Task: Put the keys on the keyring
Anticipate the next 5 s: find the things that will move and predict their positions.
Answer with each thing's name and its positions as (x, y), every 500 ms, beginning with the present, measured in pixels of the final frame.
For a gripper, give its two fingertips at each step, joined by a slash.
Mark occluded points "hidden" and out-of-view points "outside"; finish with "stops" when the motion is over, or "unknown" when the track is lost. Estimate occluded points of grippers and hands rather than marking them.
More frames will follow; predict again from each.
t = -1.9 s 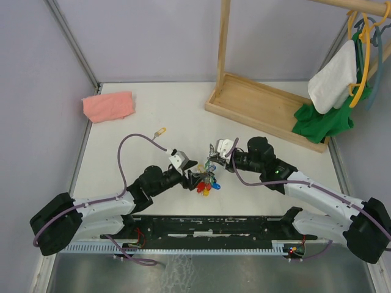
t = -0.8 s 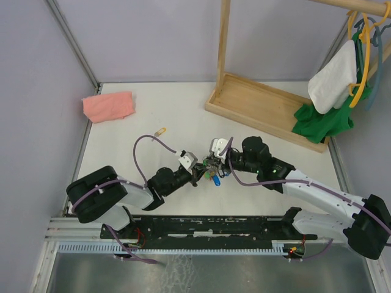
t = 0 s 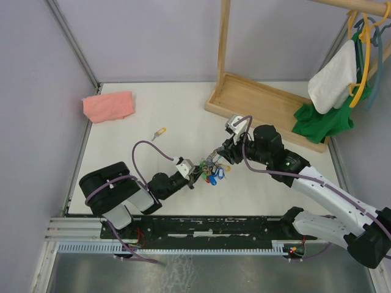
keyring with colourful tagged keys: (214, 169) (213, 170) (212, 170) (211, 170) (210, 175) stops
robot's left gripper: (206, 166)/(206, 166) (206, 166)/(206, 166) (206, 166)/(206, 166) (203, 165)/(204, 167) (190, 164)/(196, 172) (200, 162)/(202, 168) (205, 163)/(207, 168) stops
robot's right gripper: (217, 151)/(222, 145) (213, 155)/(216, 152) (211, 156)/(213, 154) (212, 154)/(212, 154) (212, 157)/(212, 157) (210, 160)/(210, 160) (209, 162)/(209, 162) (209, 162)/(209, 162) (209, 161)/(209, 161) (214, 156)/(215, 151) (211, 166)/(212, 159)

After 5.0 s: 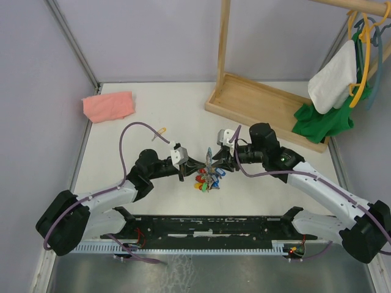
robot's left gripper: (206, 165)/(206, 165) (206, 165)/(206, 165) (207, 166)/(207, 166) (206, 163)/(206, 164) (197, 157)/(199, 162) (199, 156)/(200, 161) (200, 157)/(201, 161) (202, 159)/(202, 162) (203, 161)/(203, 161) (203, 164)/(203, 164) (203, 165)/(203, 165)
robot's right gripper: (212, 165)/(213, 158) (209, 168)/(209, 162) (208, 167)/(208, 165) (208, 165)/(208, 165) (207, 161)/(207, 161) (205, 157)/(205, 157) (205, 158)/(205, 158) (204, 160)/(204, 160) (204, 161)/(204, 161) (210, 162)/(210, 156) (208, 169)/(208, 163)

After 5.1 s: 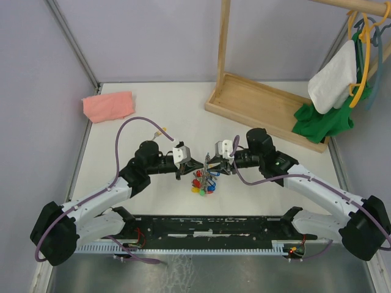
key with yellow tag: (159, 134) (159, 134) (159, 134) (159, 134) (159, 134) hidden hidden (159, 134) (159, 135) (162, 138) (178, 149)
robot's left gripper: (204, 166)/(204, 166) (204, 166)/(204, 166) (204, 167)/(204, 167) (204, 167)/(204, 167) (198, 146)/(203, 152) (171, 136)/(179, 138) (156, 137)/(161, 136) (156, 132)/(160, 129) (158, 133)/(158, 133) (157, 137)/(157, 137) (175, 148)/(175, 148)
robot's right gripper: (207, 169)/(207, 163) (206, 168)/(206, 165) (206, 167)/(206, 166) (207, 168)/(207, 168) (211, 166)/(211, 166) (213, 168)/(213, 168) (213, 170)/(213, 170) (212, 171)/(212, 171) (212, 171)/(212, 171) (211, 171)/(211, 171) (220, 168)/(220, 168)

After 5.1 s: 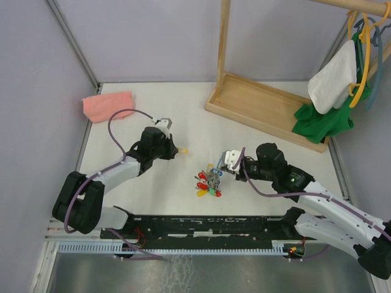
key with yellow tag: (180, 150) (188, 165) (188, 165) (188, 165) (188, 164) (188, 162) (192, 157) (197, 161) (200, 165) (204, 167) (206, 169)
robot's left gripper: (177, 151)/(177, 151) (184, 164)/(185, 164) (183, 165)/(184, 165) (183, 165)/(184, 165) (184, 165)/(185, 166) (185, 158)/(185, 158) (191, 154)/(191, 154) (196, 158)/(196, 158) (200, 162)/(200, 162) (204, 165)/(204, 165) (205, 166)/(205, 166)
robot's right gripper: (221, 168)/(221, 168) (226, 171)/(226, 171) (227, 172)/(227, 172) (226, 172)/(226, 172) (226, 173)/(226, 173) (226, 173)/(226, 173) (225, 170)/(225, 170) (221, 165)/(221, 165) (215, 164)/(215, 164) (212, 163)/(212, 163) (212, 164)/(212, 164)

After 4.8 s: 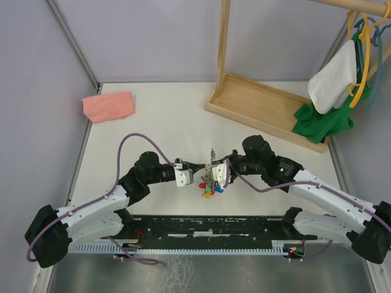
robot's left gripper: (205, 166)/(205, 166) (205, 166)/(205, 166) (205, 167)/(205, 167) (206, 167)/(206, 167) (206, 167)/(206, 167) (204, 163)/(204, 163) (205, 160)/(205, 161) (198, 159)/(200, 166) (195, 157)/(197, 164) (201, 161)/(202, 166) (204, 160)/(205, 166)

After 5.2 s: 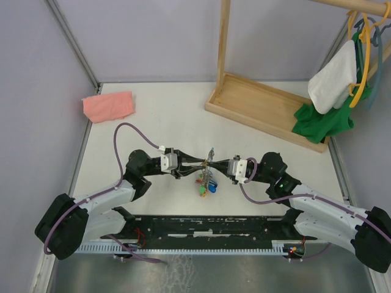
robot's left gripper: (205, 161)/(205, 166) (206, 163)/(206, 163) (205, 161)/(205, 161) (203, 162)/(203, 162) (203, 164)/(203, 164) (204, 164)/(204, 164) (196, 157)/(198, 165) (203, 156)/(204, 163) (205, 159)/(205, 161) (205, 159)/(205, 159) (204, 163)/(204, 163)
robot's right gripper: (207, 163)/(207, 163) (207, 164)/(207, 164) (211, 162)/(212, 157) (211, 165)/(212, 159) (206, 165)/(206, 159) (205, 165)/(205, 165) (206, 161)/(206, 161) (206, 158)/(206, 158) (206, 156)/(206, 156) (206, 156)/(206, 156) (209, 163)/(209, 162)

